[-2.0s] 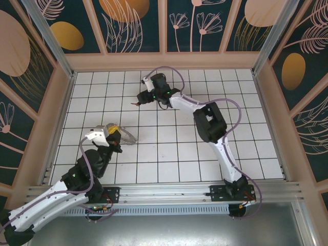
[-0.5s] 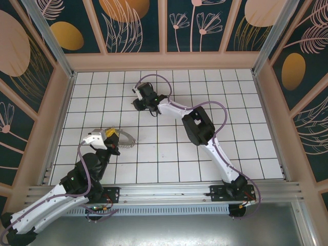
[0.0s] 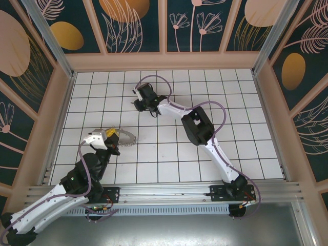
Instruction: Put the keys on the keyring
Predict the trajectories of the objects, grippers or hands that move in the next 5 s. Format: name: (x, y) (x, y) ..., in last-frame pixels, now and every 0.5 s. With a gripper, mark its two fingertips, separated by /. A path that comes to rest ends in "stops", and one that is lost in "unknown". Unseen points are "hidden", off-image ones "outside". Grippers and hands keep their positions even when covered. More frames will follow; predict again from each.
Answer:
large metal keyring with small rings: (119, 137) (119, 136) (132, 139) (142, 144) (147, 146) stops
key with black tag: (136, 104) (139, 106) (168, 128) (175, 136) (177, 139) (177, 139) (177, 140) (177, 143) stops
robot's left gripper: (114, 129)/(114, 129) (116, 130)/(116, 130) (131, 133)/(131, 133) (144, 138)/(144, 138) stops
robot's right gripper: (137, 104)/(141, 102) (142, 105)/(142, 104) (171, 129)/(171, 129) (177, 141)/(180, 140) (177, 142)/(182, 140) (178, 144)/(182, 143) (179, 144)/(180, 144) (178, 141)/(178, 140) (179, 141)/(179, 141) (179, 142)/(180, 142) (180, 138)/(185, 136)

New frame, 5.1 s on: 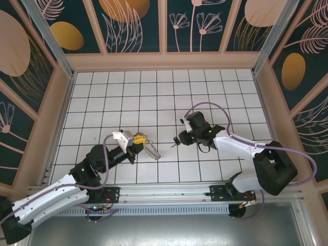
robot's right gripper: (182, 137)/(186, 135) (179, 141)/(183, 139) (178, 143)/(183, 141) (177, 141)/(181, 139) (176, 141)/(181, 139) (178, 140)/(182, 138) (180, 143)/(183, 141) (179, 143)/(183, 141) (180, 144)/(183, 143) (179, 143)/(181, 143) (180, 139)/(181, 139)

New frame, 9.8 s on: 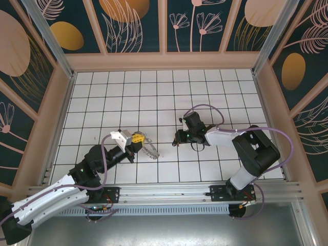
large metal keyring with small rings: (146, 145) (146, 145) (146, 145) (151, 150) (158, 157) (158, 159) (158, 160) (160, 159) stops
key with black tag: (176, 143) (176, 142) (175, 140) (174, 140) (173, 150) (168, 153) (165, 154) (164, 153) stops
robot's left gripper: (144, 137)/(144, 137) (144, 137)/(144, 137) (144, 137)/(144, 137) (152, 139)/(152, 139) (157, 149)/(157, 149) (158, 151)/(158, 151) stops
robot's right gripper: (177, 137)/(179, 137) (177, 137)/(179, 137) (179, 137)/(179, 137) (175, 137)/(176, 137) (174, 148)/(174, 148) (168, 152)/(168, 152) (165, 152)/(165, 152) stops

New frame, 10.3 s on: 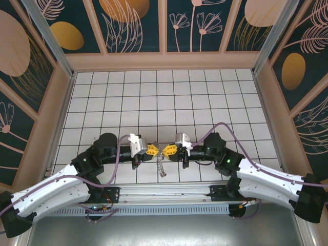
key with black tag: (162, 154) (162, 154) (162, 154) (162, 154) (162, 154) (162, 154) (162, 154) (162, 154) (162, 153) (165, 150) (176, 145)
robot's left gripper: (158, 151)/(158, 151) (158, 151)/(158, 151) (158, 150)/(158, 151) (158, 150)/(158, 151) (158, 150)/(158, 151) (158, 150)/(158, 151) (158, 150)/(158, 150) (158, 150)/(158, 150) (158, 150)/(158, 150) (157, 148)/(157, 148) (155, 145)/(155, 145)
robot's right gripper: (163, 152)/(163, 152) (163, 152)/(163, 152) (163, 152)/(163, 152) (163, 152)/(163, 152) (163, 152)/(163, 152) (163, 152)/(163, 152) (163, 152)/(163, 151) (163, 152)/(163, 151) (162, 150)/(162, 150) (165, 147)/(165, 146) (181, 136)/(181, 136)

